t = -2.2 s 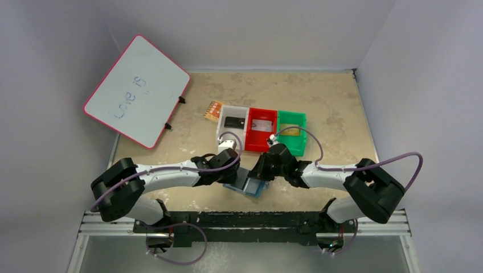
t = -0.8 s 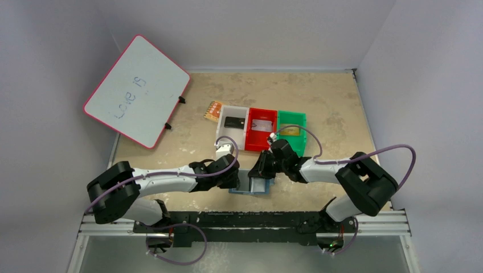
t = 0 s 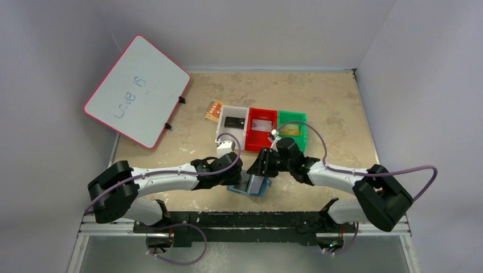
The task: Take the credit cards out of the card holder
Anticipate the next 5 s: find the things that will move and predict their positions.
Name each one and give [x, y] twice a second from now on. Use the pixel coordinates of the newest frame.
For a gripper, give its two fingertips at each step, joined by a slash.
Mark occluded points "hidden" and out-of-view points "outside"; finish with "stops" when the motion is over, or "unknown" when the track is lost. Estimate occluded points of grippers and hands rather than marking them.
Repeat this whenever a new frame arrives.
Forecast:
black credit card: [240, 180] [241, 180] [240, 180] [241, 180] [243, 181] [244, 181] [246, 181] [246, 180] [247, 180] [248, 180] [251, 181]
robot's right gripper: [247, 172]/[254, 173] [249, 168]/[255, 169] [244, 173]/[249, 174] [255, 185]/[259, 187] [252, 175]/[255, 175] [252, 176]/[254, 176] [250, 177]/[252, 178] [252, 178]/[252, 179] [251, 179]/[251, 179] [253, 179]/[253, 179] [255, 180]/[255, 180]

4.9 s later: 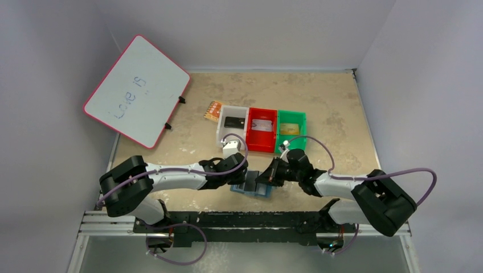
robot's left gripper: [241, 177]/[244, 177] [241, 177]/[244, 177] [241, 177]/[244, 177] [242, 177]/[244, 177] [242, 177]/[244, 177] [242, 177]/[244, 177] [230, 178]/[239, 178] [245, 180]/[250, 181] stops

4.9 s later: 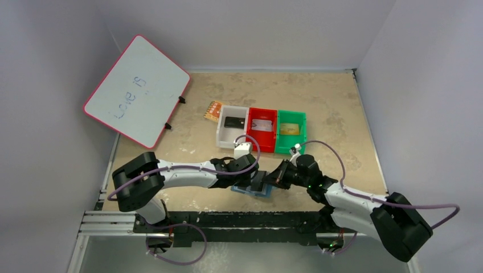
black credit card: [258, 181] [263, 175] [263, 171] [257, 169] [251, 167] [247, 166] [248, 163] [259, 155] [271, 149] stops
robot's left gripper: [248, 181]/[249, 181] [241, 180]/[247, 180] [232, 163]/[248, 162] [239, 157]/[249, 156] [247, 158]/[249, 158] [247, 157]/[247, 157] [246, 157]/[247, 157] [211, 132]/[228, 128] [199, 132]/[216, 127] [215, 130]/[228, 126] [220, 133]/[229, 131]
robot's right gripper: [262, 179]/[262, 179] [268, 173]/[268, 173] [268, 166]/[268, 166] [257, 165]/[257, 165] [253, 165]/[253, 165] [251, 165]/[252, 164] [250, 165]/[250, 165] [263, 151]/[263, 151] [274, 148]/[274, 148] stops

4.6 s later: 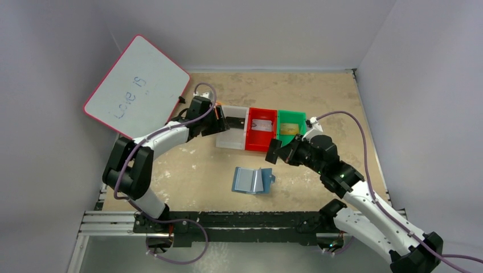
black credit card: [273, 151] [273, 151] [272, 146] [255, 134] [235, 128] hidden hidden hidden hidden hidden hidden
robot's left gripper: [217, 131]/[229, 128] [221, 136]/[229, 134] [220, 139]/[229, 137] [186, 134]/[201, 128] [161, 133]/[182, 126] [146, 142]/[166, 131] [144, 140]/[164, 129] [143, 140]/[163, 129] [144, 140]/[163, 130] [146, 141]/[165, 131] [148, 141]/[166, 132]
robot's right gripper: [276, 151]/[276, 151] [275, 151]/[275, 151] [275, 146]/[275, 146] [260, 129]/[260, 129] [239, 121]/[239, 121] [237, 123]/[237, 123] [237, 125]/[237, 125] [238, 123]/[238, 122] [238, 125]/[239, 121] stops

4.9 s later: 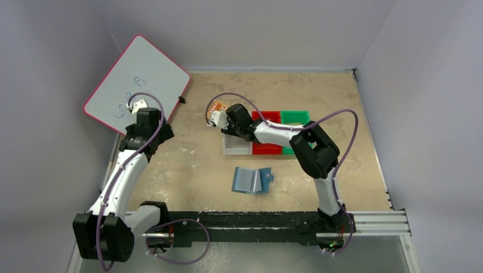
robot's right gripper: [237, 128]/[239, 121] [235, 125]/[238, 116] [234, 120]/[241, 111] [232, 119]/[236, 118] [231, 134]/[235, 134] [233, 134]/[237, 134] [232, 132]/[237, 132] [229, 138]/[238, 136] [234, 176]/[243, 175] [239, 180]/[252, 179] [240, 179]/[248, 178]

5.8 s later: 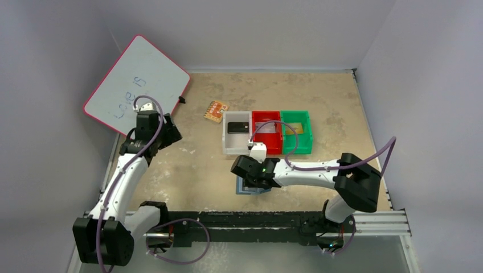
blue card holder: [254, 182] [260, 182] [265, 183] [267, 184] [269, 185] [272, 187] [272, 187] [274, 188] [274, 187] [267, 184] [260, 184]
robot's left gripper: [164, 142]/[180, 134] [209, 148]/[224, 145] [239, 162]/[254, 160] [258, 171]/[272, 170] [271, 172]/[280, 170] [277, 174]/[284, 173] [280, 177]/[286, 175] [285, 188]/[291, 187] [283, 188]/[289, 188] [269, 177]/[275, 177] [259, 175]/[266, 176]
robot's right gripper: [247, 179]/[254, 179] [254, 180]/[261, 181] [264, 179]/[270, 181] [266, 179]/[272, 182] [268, 181]/[275, 185] [271, 182]/[281, 187] [276, 179]/[285, 184] [286, 174]/[293, 179] [290, 176]/[295, 181] [290, 176]/[296, 181] [282, 173]/[286, 175]

